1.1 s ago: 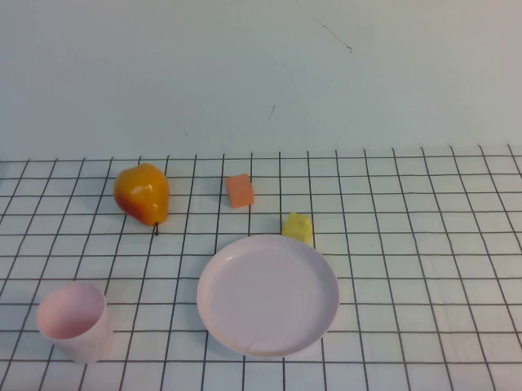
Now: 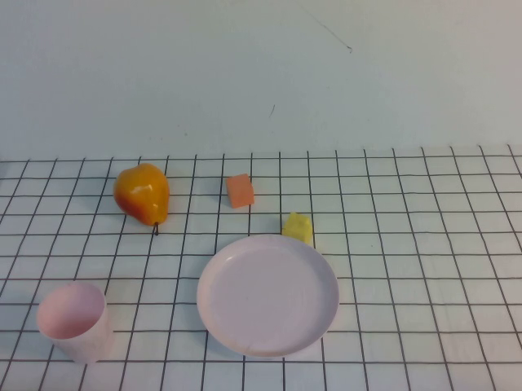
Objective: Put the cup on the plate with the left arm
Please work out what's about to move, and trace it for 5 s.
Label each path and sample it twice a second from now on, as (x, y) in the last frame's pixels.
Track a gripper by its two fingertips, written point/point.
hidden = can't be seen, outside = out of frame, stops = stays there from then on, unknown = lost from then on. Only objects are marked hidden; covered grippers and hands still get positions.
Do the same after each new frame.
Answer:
pink cup: (76, 322) (76, 322) (76, 322) (76, 322) (76, 322) (88, 313) (117, 290) (147, 267) (193, 268) (238, 270) (266, 270)
robot's left gripper: outside outside outside outside outside outside/(53, 291) (38, 308)/(80, 305) (123, 271)/(125, 271) (252, 240)/(253, 241) (245, 261)/(251, 263) (236, 216)/(259, 227)

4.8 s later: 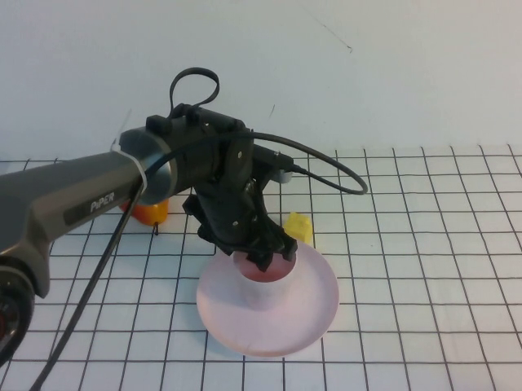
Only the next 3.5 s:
robot's left gripper: (235, 251)/(264, 264) (234, 114)/(238, 116) (76, 21)/(77, 21) (53, 274)/(53, 274) (68, 307)/(69, 307) (48, 326)/(49, 326) outside outside

